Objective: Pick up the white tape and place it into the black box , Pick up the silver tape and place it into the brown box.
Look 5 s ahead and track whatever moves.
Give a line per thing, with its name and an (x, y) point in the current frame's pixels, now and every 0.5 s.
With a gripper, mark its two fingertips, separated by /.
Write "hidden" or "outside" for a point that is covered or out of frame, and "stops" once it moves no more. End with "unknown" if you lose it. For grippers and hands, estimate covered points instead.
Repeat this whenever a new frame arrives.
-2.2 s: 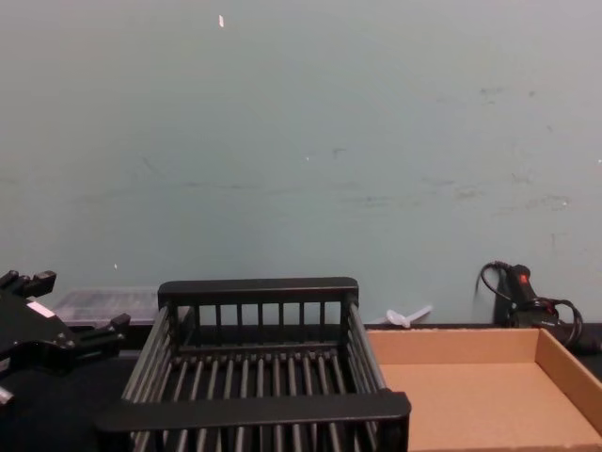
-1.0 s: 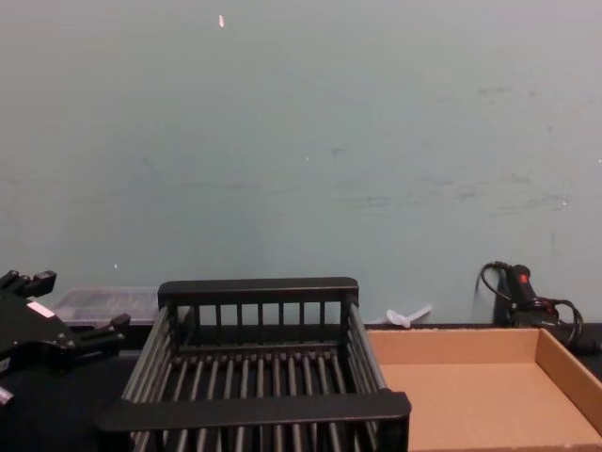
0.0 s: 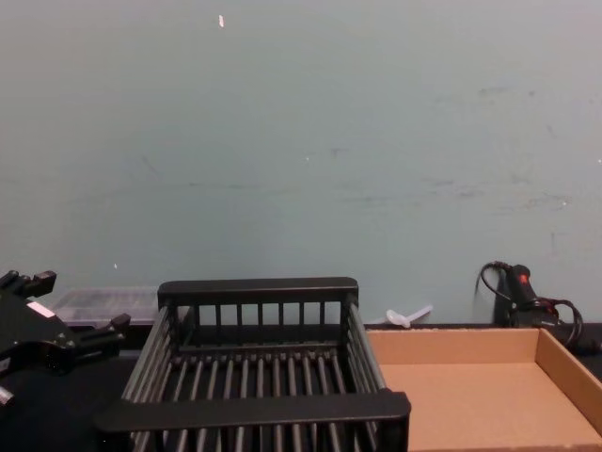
white tape roll: hidden hidden hidden hidden hidden (598, 446) (578, 395) (527, 344) (439, 292) (355, 279) (299, 297)
right gripper: outside outside outside outside outside outside outside (543, 311)/(548, 302) (452, 260)/(459, 252) (370, 250)/(376, 242) (313, 267)/(319, 260)

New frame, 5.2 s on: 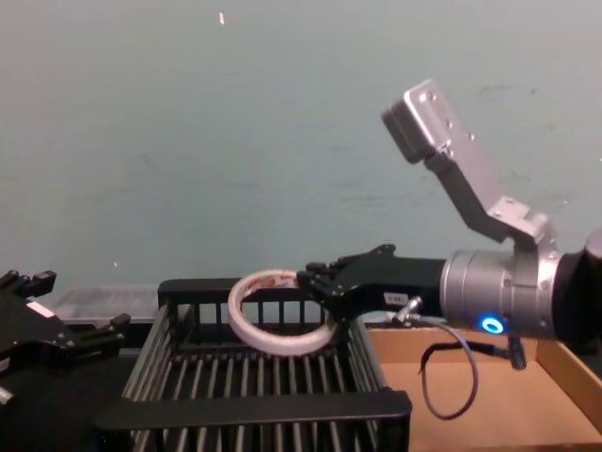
white tape roll: (283, 313) (281, 321) (283, 361) (286, 398) stops
right gripper: (297, 282)/(303, 275) (295, 289)/(301, 281) (286, 297)/(311, 274) (280, 303)/(325, 265) (291, 301)/(340, 261) (317, 320)/(365, 278) (367, 371)/(406, 328) (417, 421)/(447, 378) (447, 450)/(471, 408) outside outside

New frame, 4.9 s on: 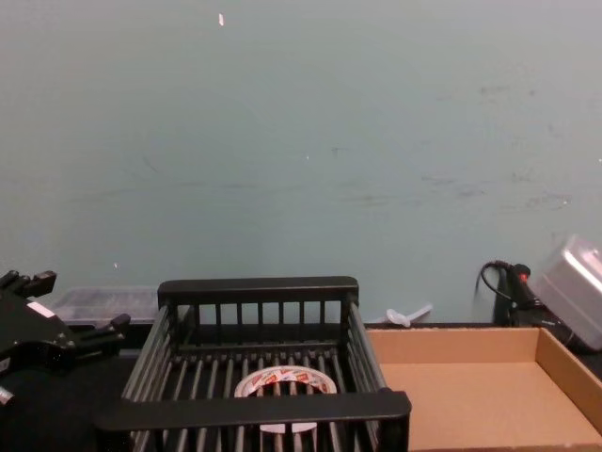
silver tape roll: hidden hidden hidden hidden hidden hidden hidden hidden (480, 386) (484, 332) (466, 319)
right gripper: outside outside outside outside outside outside outside outside (478, 361)/(490, 343) (486, 311)/(498, 297) (469, 302)/(482, 292)

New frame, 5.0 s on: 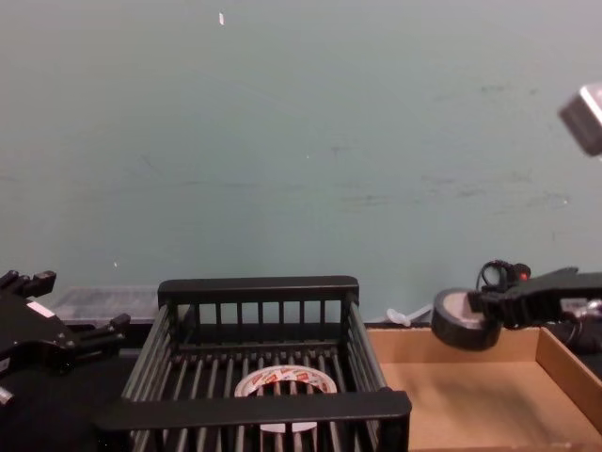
silver tape roll: (466, 319) (453, 354) (455, 385) stops
right gripper: (469, 302)/(482, 292) (456, 337)/(468, 328) (453, 339)/(472, 329) (446, 342)/(480, 325) (438, 345)/(488, 322) (445, 342)/(501, 315) (486, 331)/(548, 299) (522, 333)/(582, 299) (549, 343)/(600, 310) stops

